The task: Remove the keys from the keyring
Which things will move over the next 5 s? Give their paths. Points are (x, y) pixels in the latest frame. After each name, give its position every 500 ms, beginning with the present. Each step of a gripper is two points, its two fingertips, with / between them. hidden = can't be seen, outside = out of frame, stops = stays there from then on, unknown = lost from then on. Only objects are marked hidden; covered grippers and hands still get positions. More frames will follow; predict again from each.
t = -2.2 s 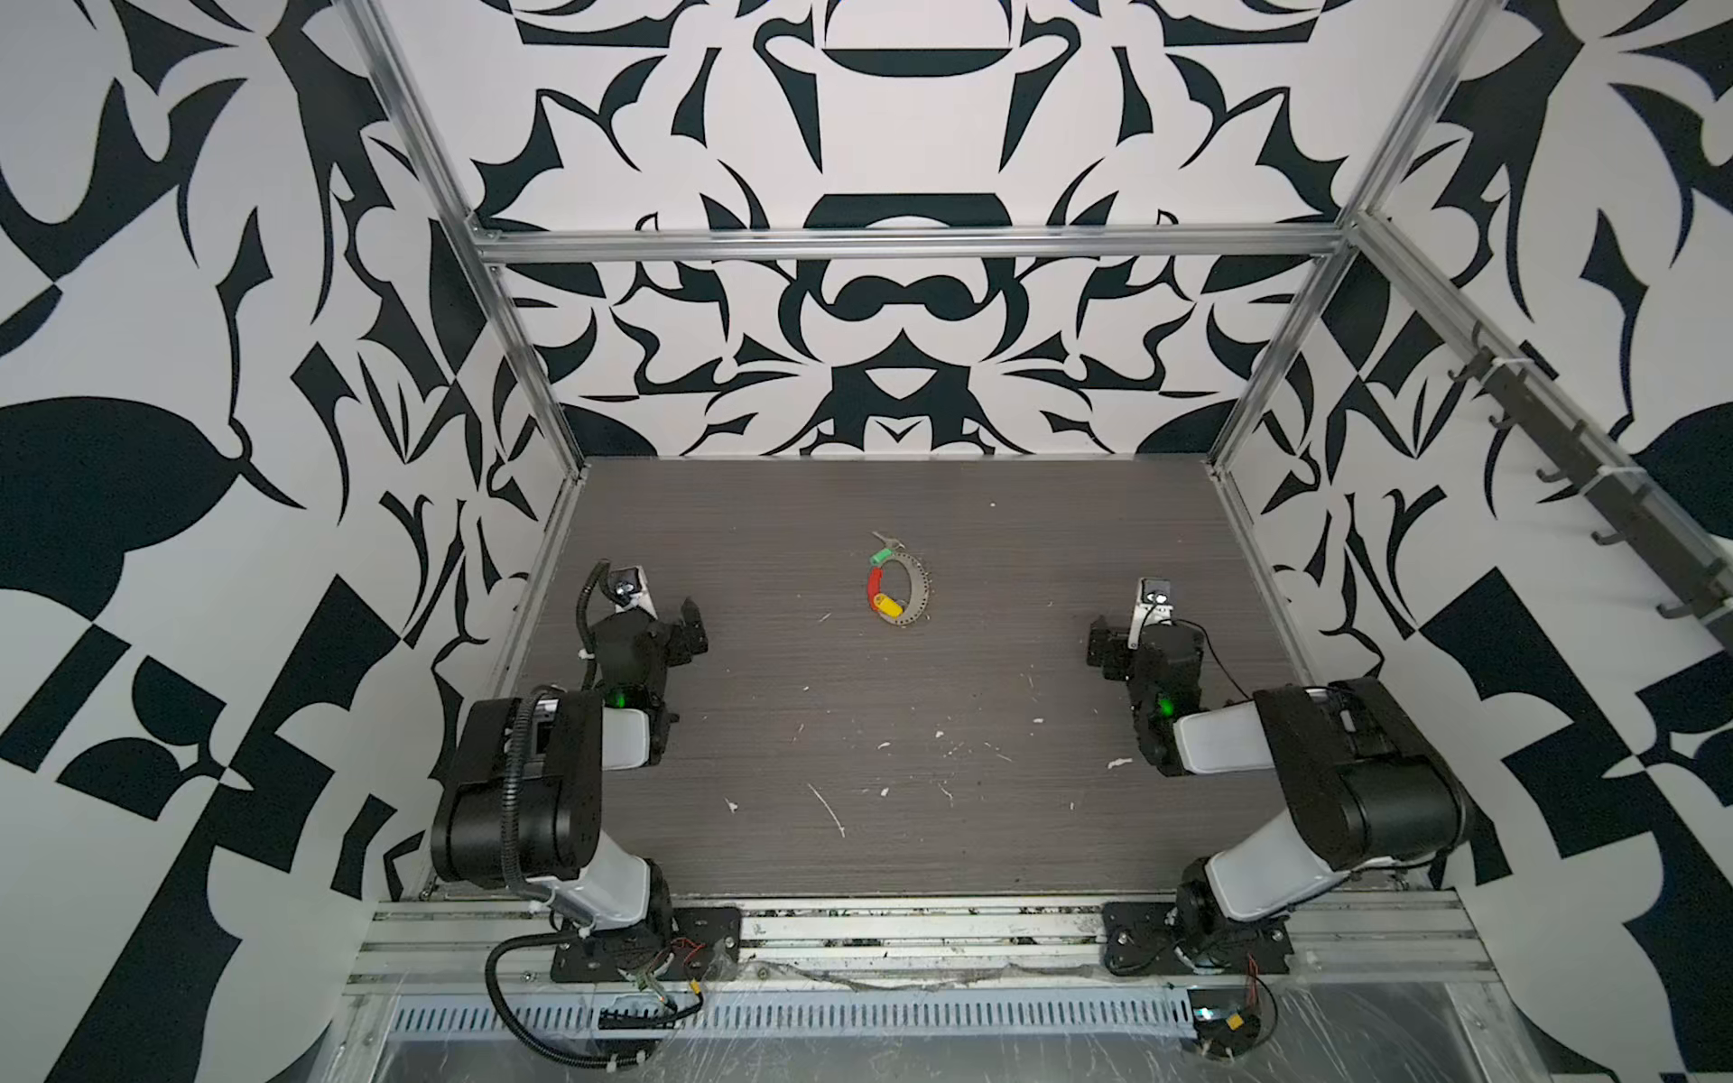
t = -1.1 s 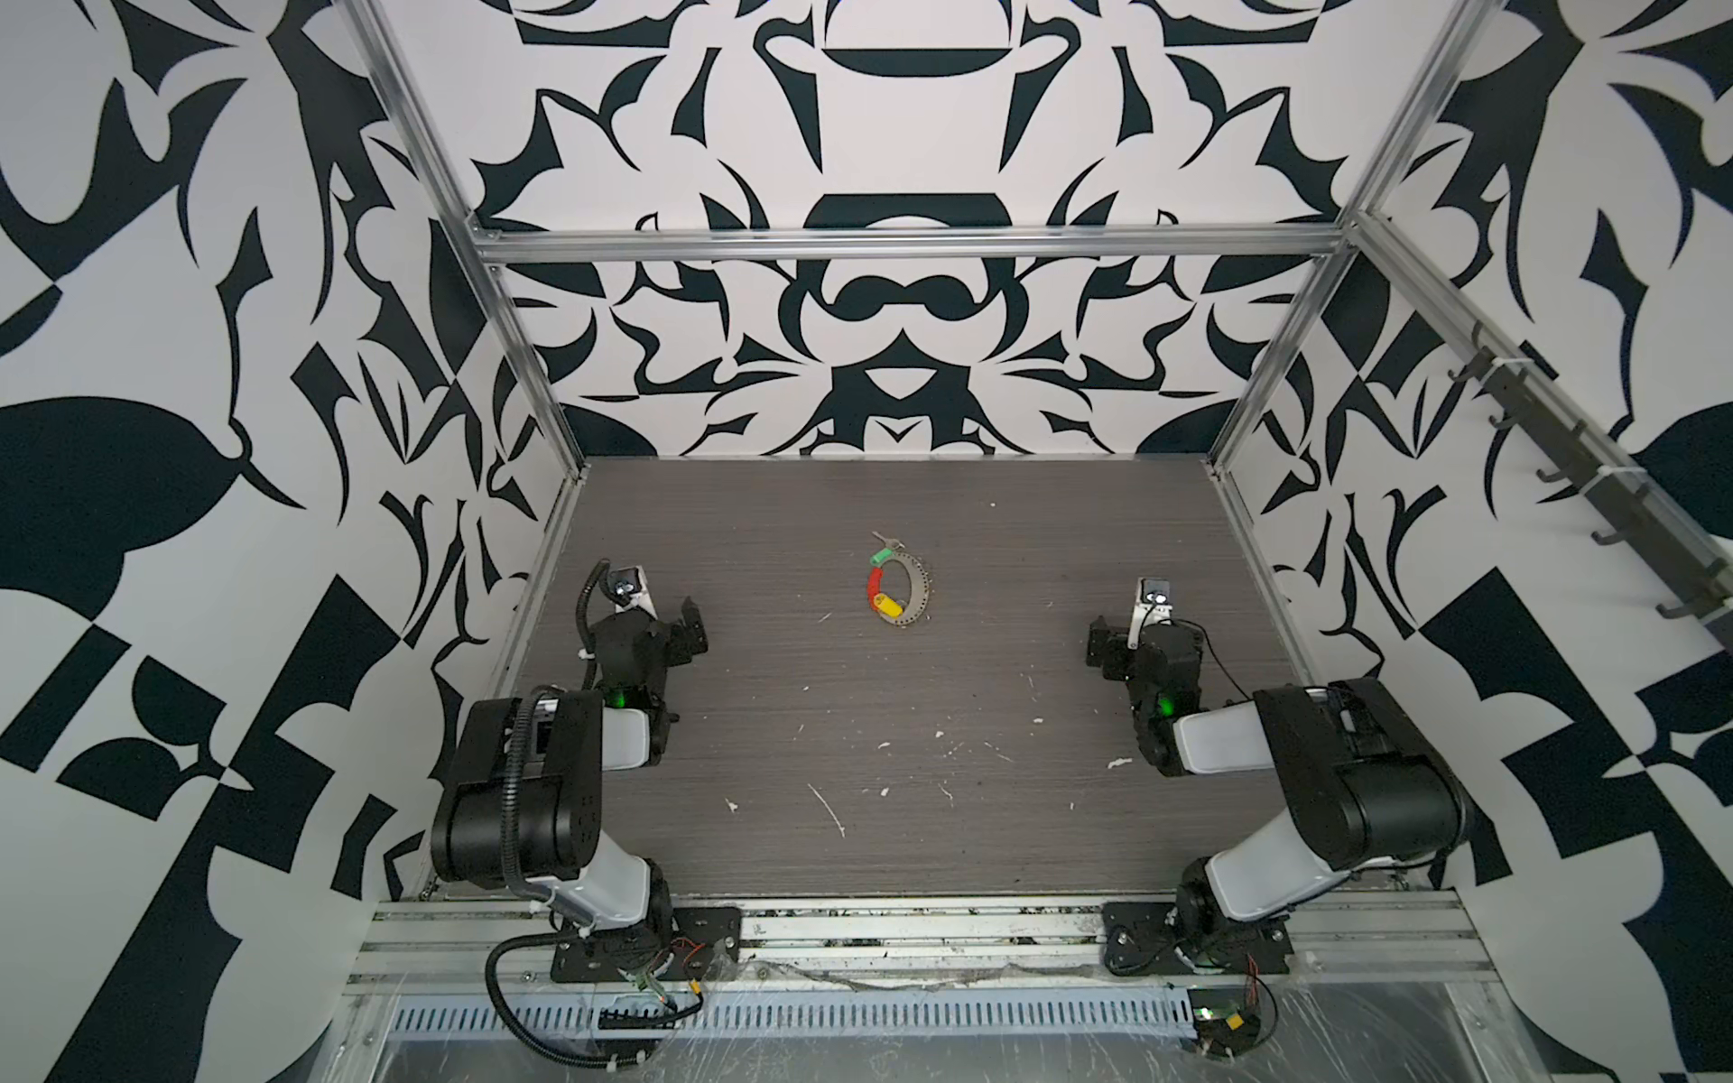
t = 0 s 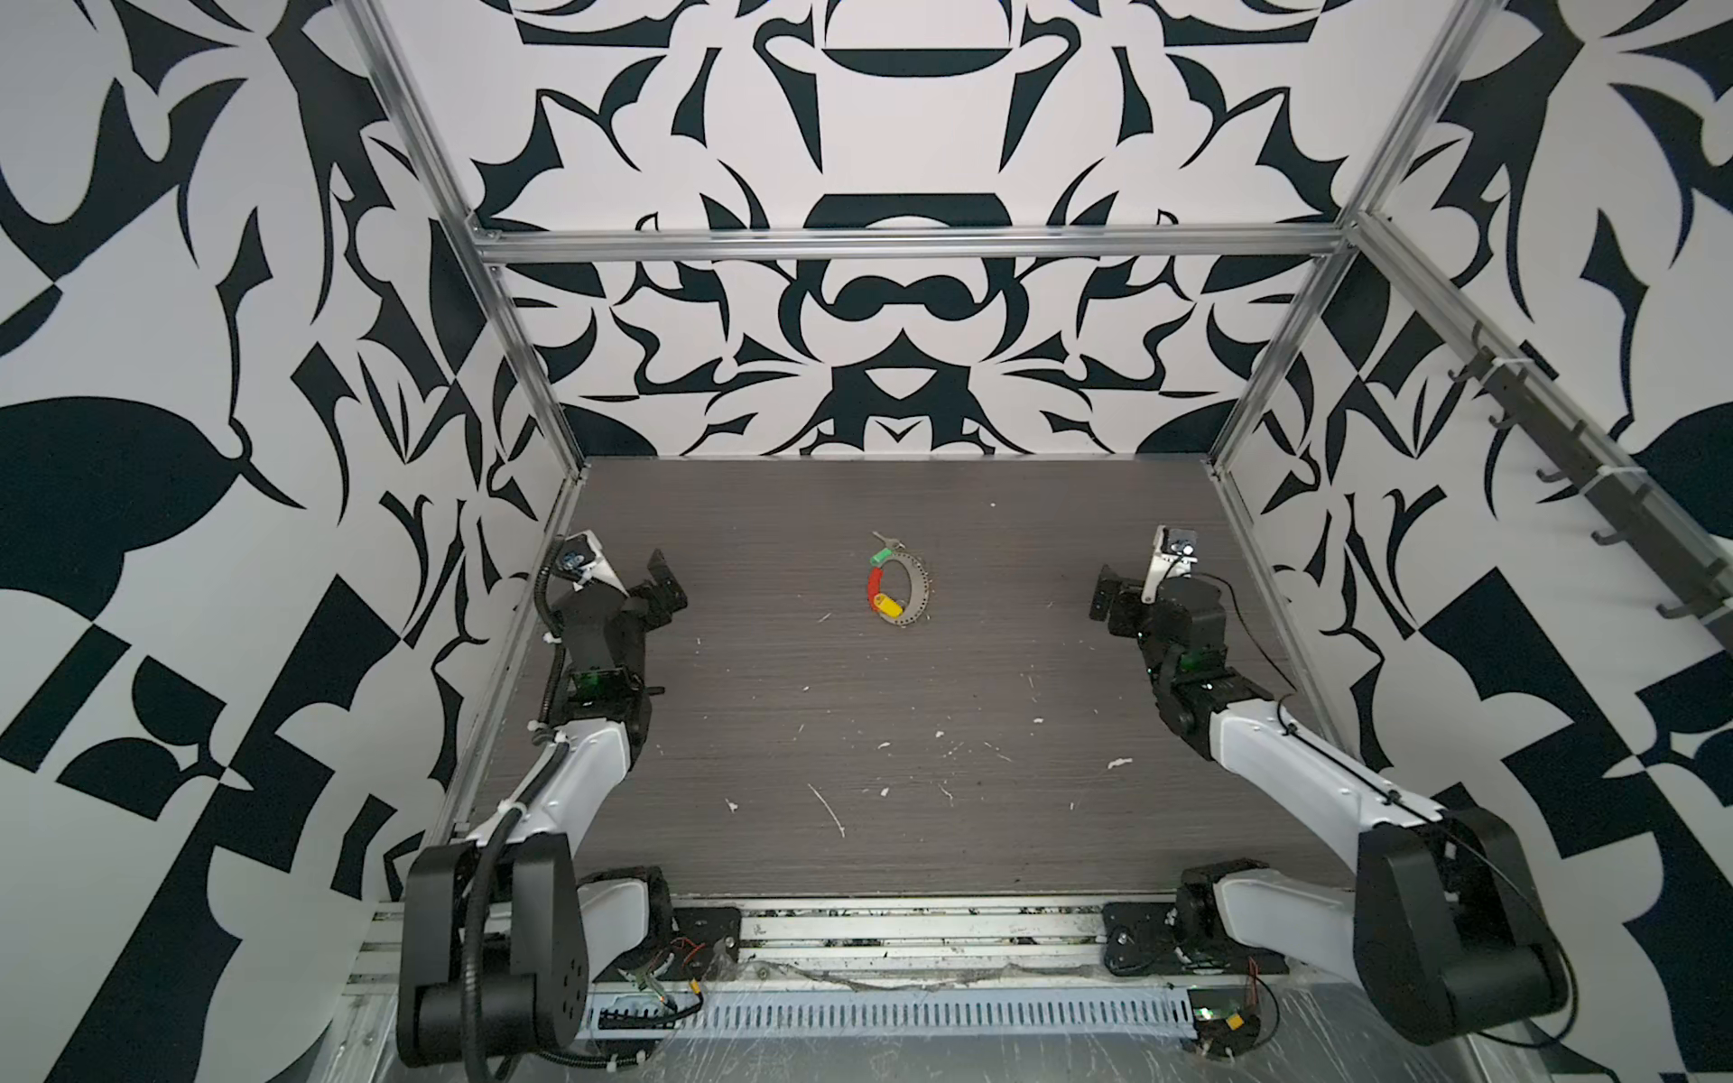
metal keyring with colored key tags: (896, 582) (896, 582) (896, 582) (896, 582) (896, 582) (897, 582) (899, 582) (901, 614) (899, 678) stops
robot's left gripper: (588, 579)/(655, 553) (573, 625)/(593, 572) (658, 596)/(673, 559) (742, 618)/(763, 593) (775, 609)/(796, 588) (779, 609)/(800, 588) (781, 610)/(801, 589) (786, 611)/(806, 589) (831, 620)/(856, 604) (907, 631)/(928, 629) (905, 651)/(922, 653)
robot's right gripper: (1106, 570)/(1178, 579) (1060, 585)/(1110, 614) (940, 579)/(974, 588) (913, 576)/(939, 581) (911, 578)/(932, 585) (919, 601)/(940, 611) (915, 620)/(923, 623) (919, 659)/(919, 659) (906, 734)/(919, 732) (966, 714)/(991, 711) (986, 719)/(1015, 716)

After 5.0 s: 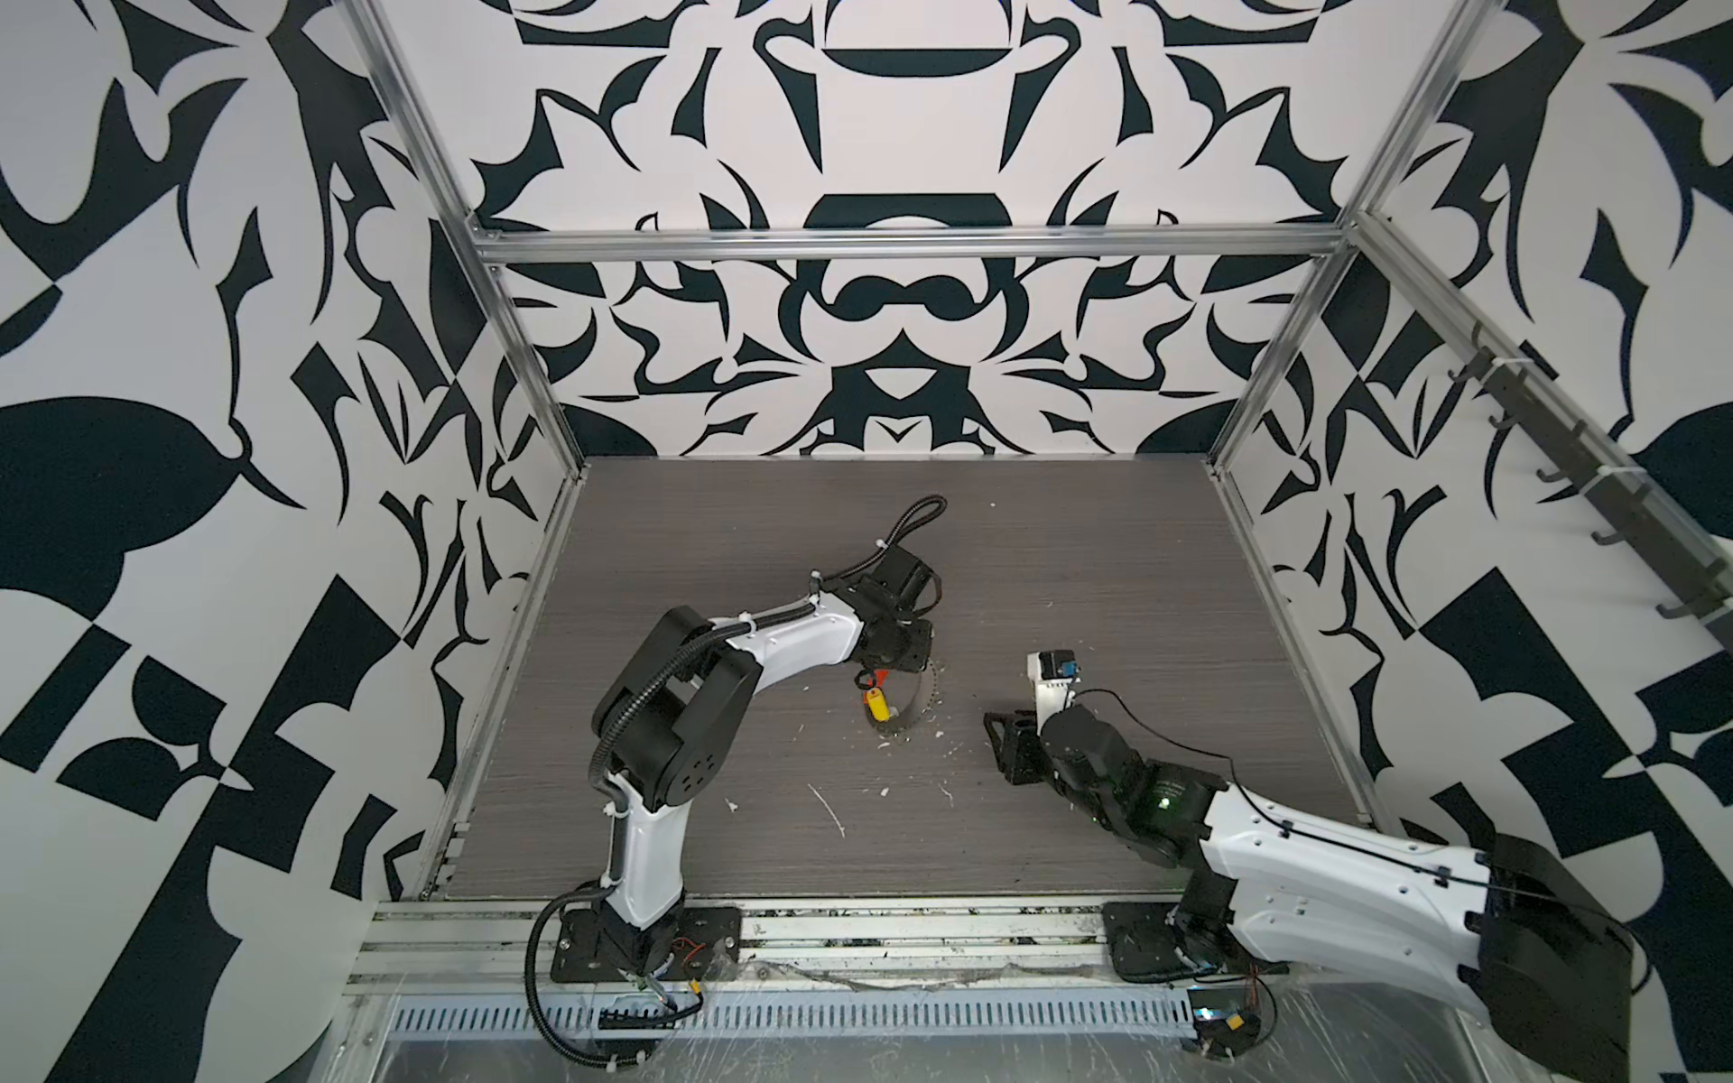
metal keyring with colored key tags: (896, 688) (896, 688) (896, 688) (896, 688) (896, 685) (890, 650) (898, 648) (914, 667) (915, 686) stops
robot's left gripper: (904, 651)/(921, 653) (911, 639)/(926, 641) (913, 637)/(925, 639) (911, 641)/(925, 643) (920, 644)/(920, 644) (912, 625)/(912, 626) (909, 620)/(909, 620) (921, 642)/(921, 642) stops
robot's right gripper: (987, 719)/(1015, 716) (993, 716)/(1021, 714) (998, 715)/(1026, 713) (1001, 715)/(1029, 713) (1001, 716)/(1029, 714) (984, 700)/(1013, 698) (956, 655)/(985, 642) (934, 651)/(953, 635) (946, 658)/(959, 638) (932, 653)/(943, 633) (914, 652)/(918, 639)

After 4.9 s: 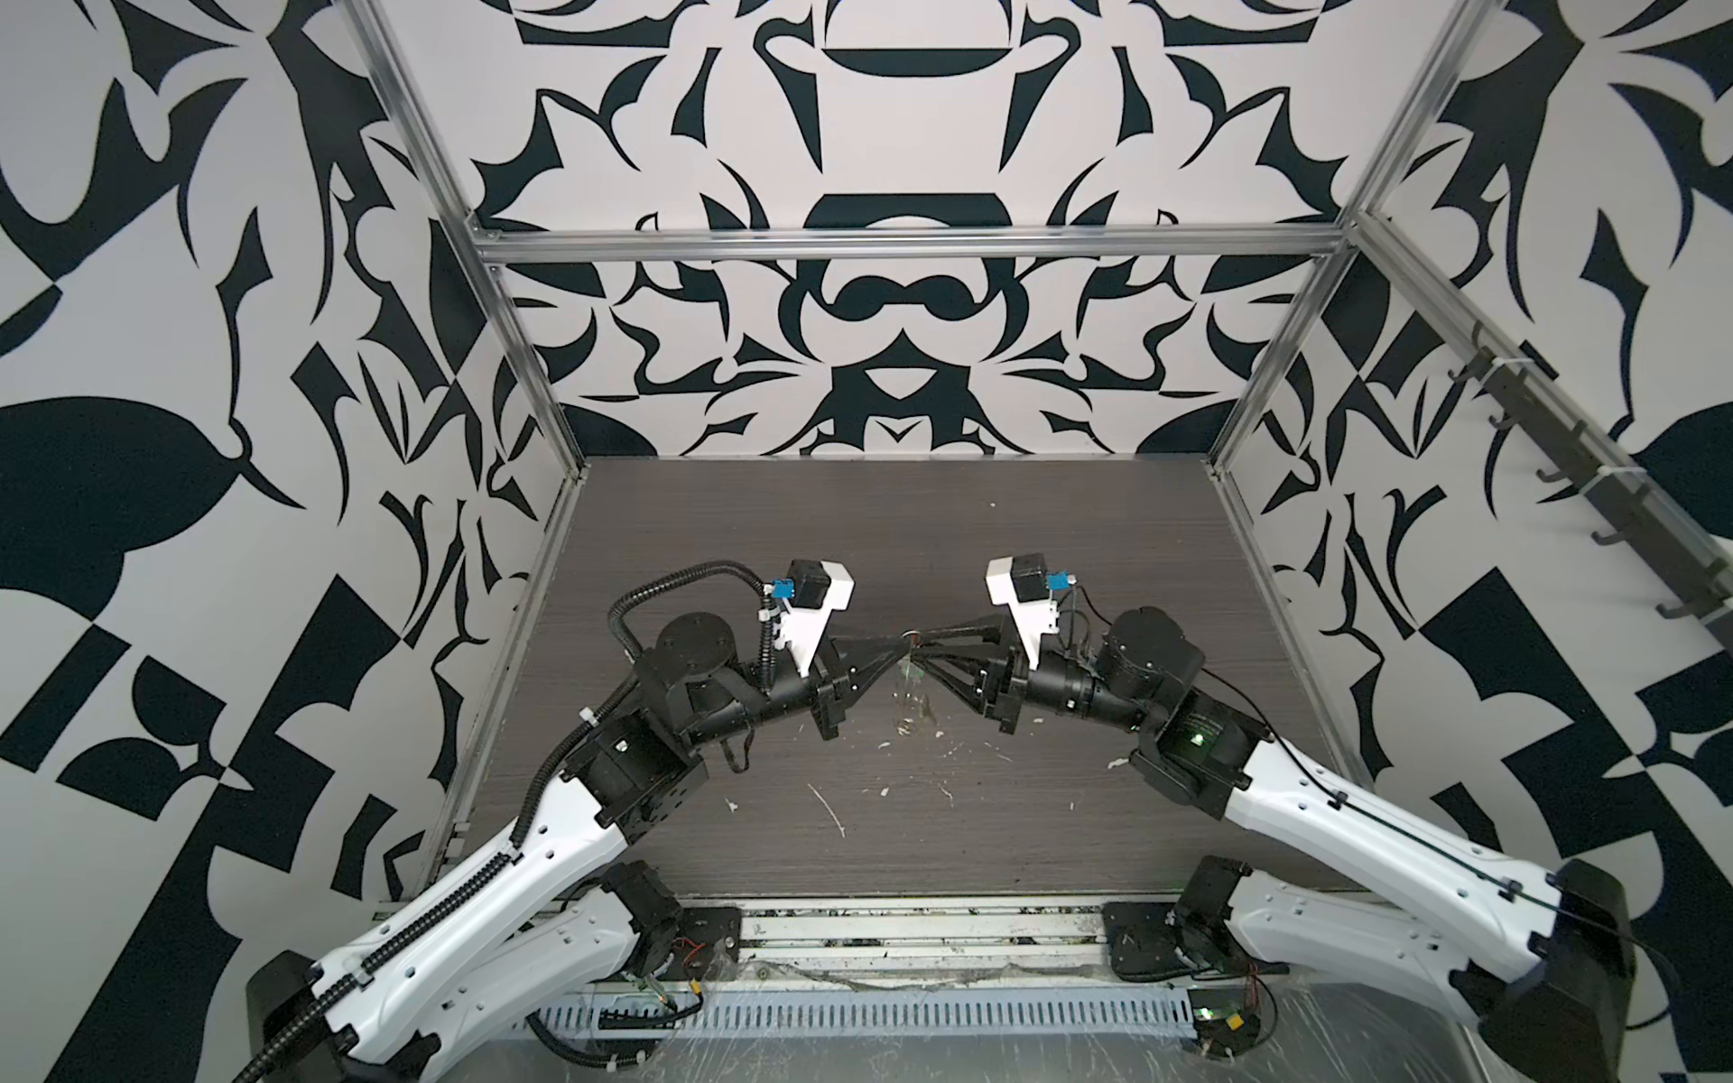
metal keyring with colored key tags: (913, 682) (896, 701) (910, 680) (911, 716) (917, 698) (911, 693) (903, 686) (912, 676) (923, 700) (913, 741) (917, 738)
robot's left gripper: (908, 644)/(908, 644) (906, 642)/(906, 642) (885, 639)/(899, 662) (908, 661)/(913, 669) (909, 659)/(909, 659) (903, 643)/(903, 643) (896, 631)/(896, 631) (883, 626)/(894, 644) (884, 635)/(901, 660) (910, 670)/(920, 689) (921, 685)/(925, 695)
robot's right gripper: (914, 653)/(919, 639) (917, 643)/(917, 642) (917, 651)/(917, 650) (925, 668)/(925, 668) (933, 665)/(943, 642) (920, 635)/(929, 616) (912, 630)/(915, 620) (918, 640)/(918, 640) (933, 671)/(933, 670) (933, 698)/(933, 697) (929, 697)/(929, 697)

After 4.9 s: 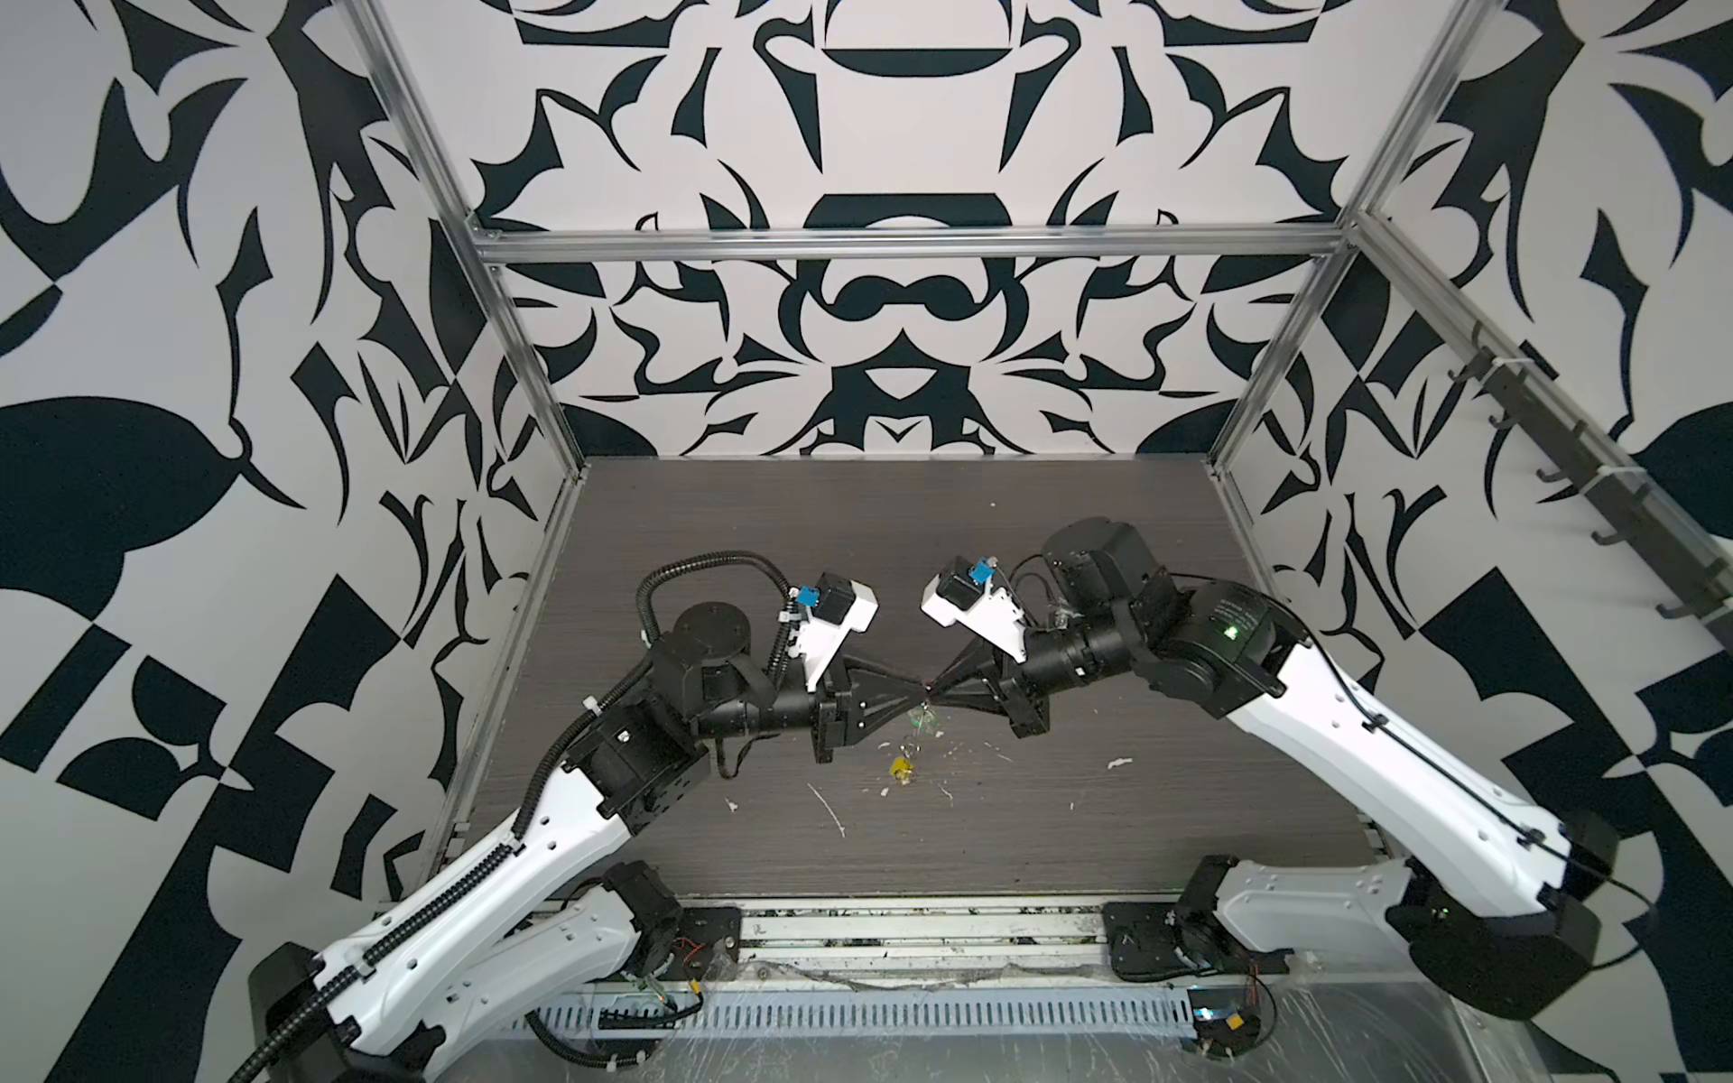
metal keyring with colored key tags: (913, 739) (934, 734) (915, 713) (896, 693) (894, 682) stops
robot's left gripper: (920, 684)/(924, 695) (925, 686)/(925, 686) (897, 659)/(897, 659) (889, 638)/(889, 638) (886, 629)/(886, 629) (885, 627)/(886, 629) (856, 622)/(871, 647) (892, 632)/(900, 647) (897, 639)/(898, 639) (889, 624)/(889, 625) (898, 636)/(898, 636)
robot's right gripper: (930, 698)/(930, 697) (931, 689)/(931, 689) (939, 664)/(948, 640) (911, 634)/(914, 615) (903, 633)/(905, 619) (899, 631)/(899, 631) (903, 632)/(903, 632) (903, 633)/(903, 633) (904, 630)/(904, 630) (949, 647)/(956, 621) (924, 674)/(936, 645)

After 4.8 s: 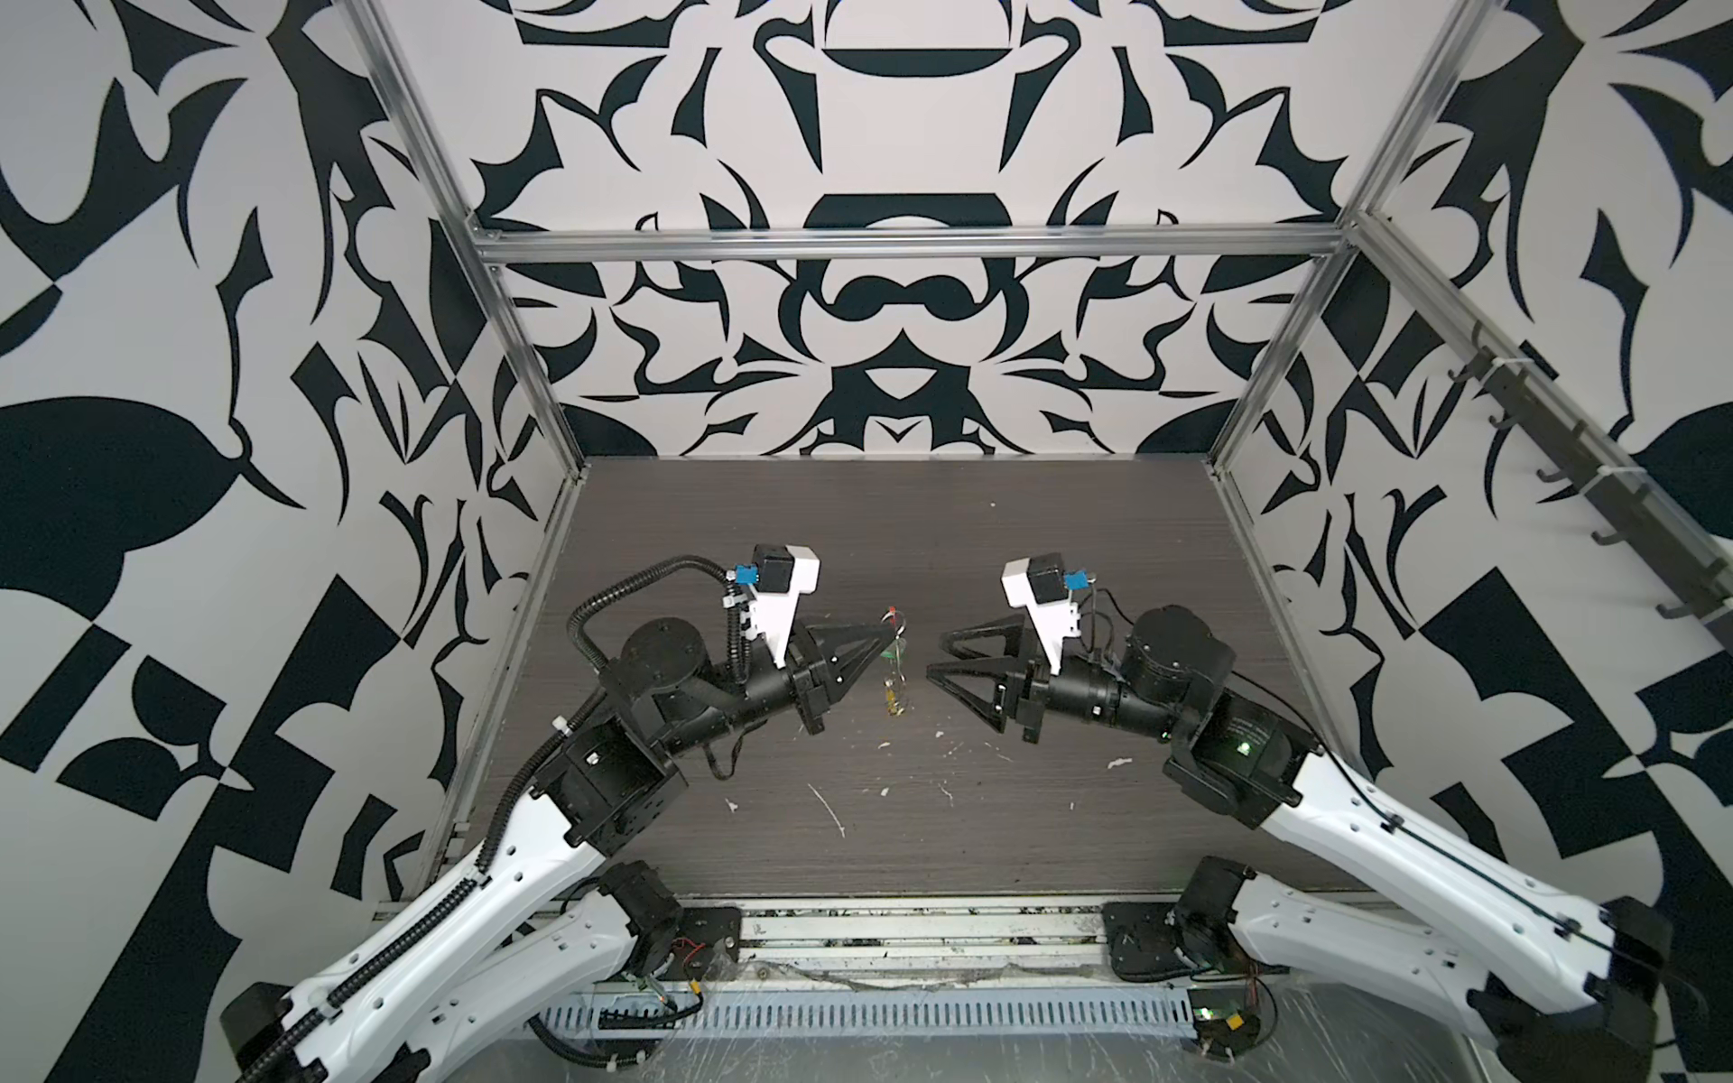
robot's right gripper: (930, 670)/(941, 642) (915, 681)/(925, 650) (899, 688)/(907, 654) (898, 664)/(899, 658) (903, 656)/(904, 655) stops

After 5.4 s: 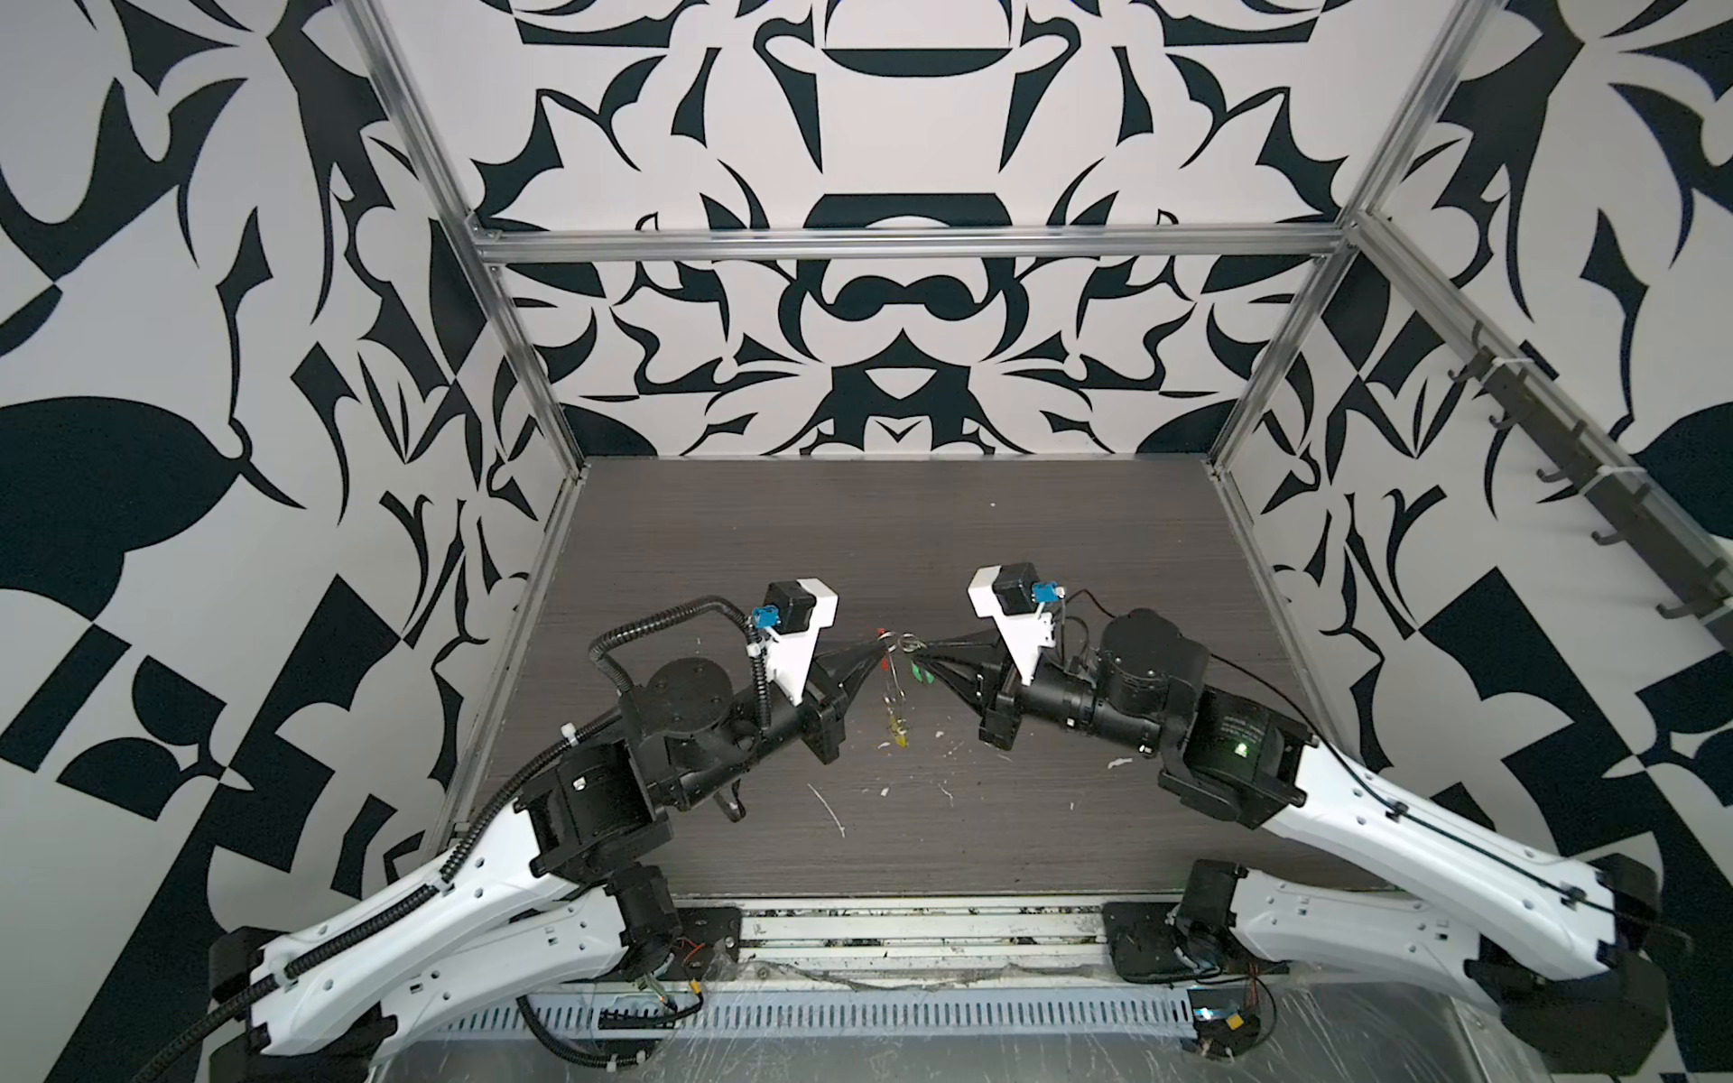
metal keyring with colored key tags: (899, 690) (897, 714) (893, 723) (897, 735) (899, 728) (882, 723) (877, 724) (877, 726) (872, 730) (866, 735) (861, 739)
robot's left gripper: (880, 643)/(881, 643) (891, 671)/(891, 671) (892, 697)/(892, 697) (893, 706)/(893, 706) (888, 705)/(888, 705) (867, 699)/(867, 700) (860, 695)/(860, 695) (854, 694)/(855, 695) stops
robot's right gripper: (918, 650)/(919, 649) (919, 658)/(919, 657) (913, 669)/(914, 668) (912, 673)/(912, 672) (905, 673)/(906, 672) (896, 678)/(896, 677) (886, 685)/(887, 684) (882, 691)/(882, 690) (874, 702)/(875, 701) (866, 706)/(866, 705) (861, 715)/(861, 714)

